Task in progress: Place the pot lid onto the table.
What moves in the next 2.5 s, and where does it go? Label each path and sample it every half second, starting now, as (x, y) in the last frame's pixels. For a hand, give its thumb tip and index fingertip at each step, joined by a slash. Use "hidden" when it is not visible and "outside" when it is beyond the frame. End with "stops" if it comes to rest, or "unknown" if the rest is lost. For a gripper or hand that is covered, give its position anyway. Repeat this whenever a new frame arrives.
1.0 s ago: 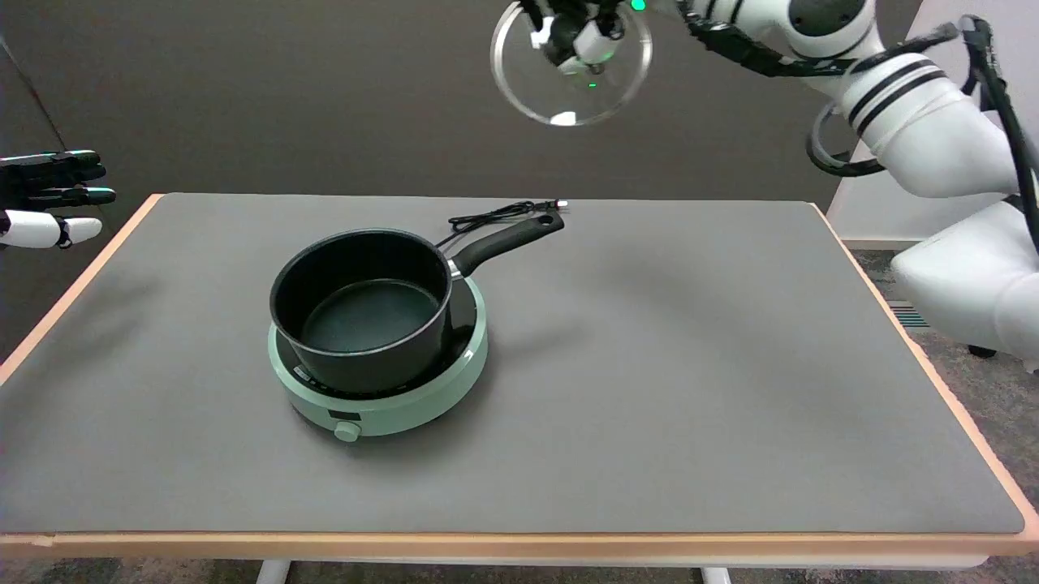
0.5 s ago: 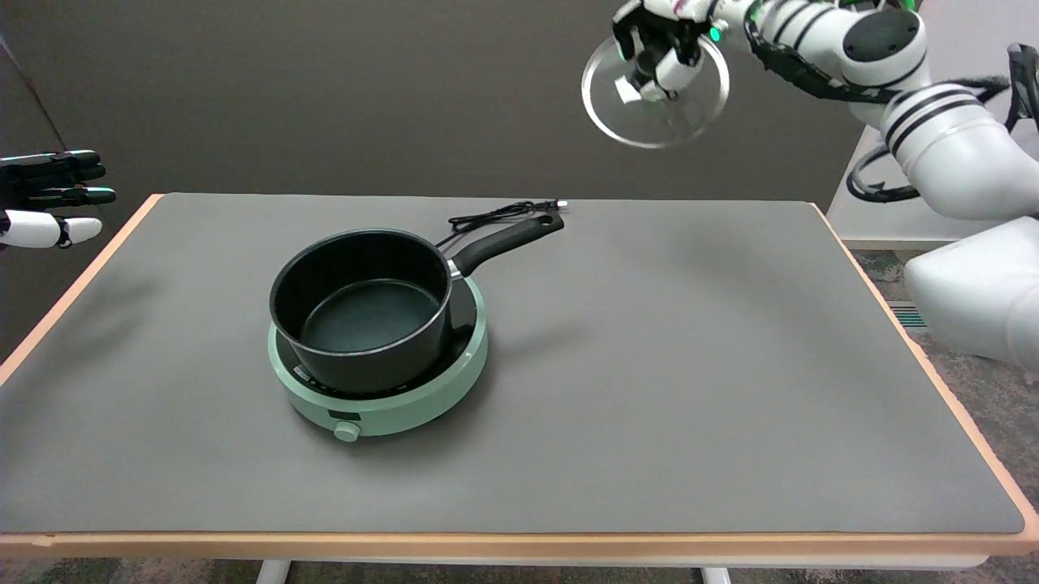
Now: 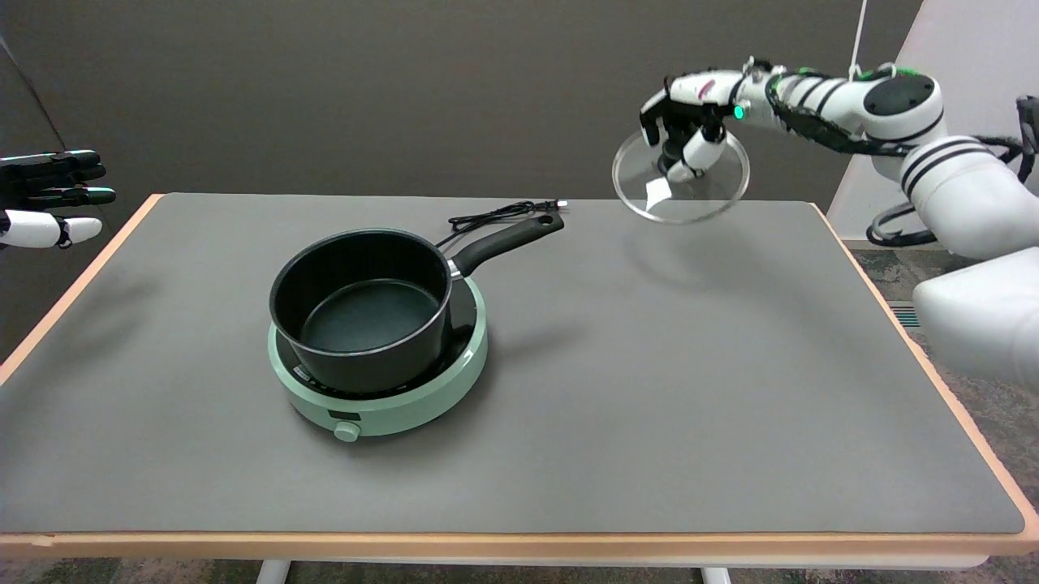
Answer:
round glass pot lid: (680, 174) (688, 225) (678, 243) (667, 258) (657, 265) (653, 268)
right robot hand: (674, 175)/(662, 165) (683, 224)/(672, 216) (674, 235)/(668, 224) (666, 244)/(662, 232) (657, 248)/(651, 239) (645, 256)/(628, 211)

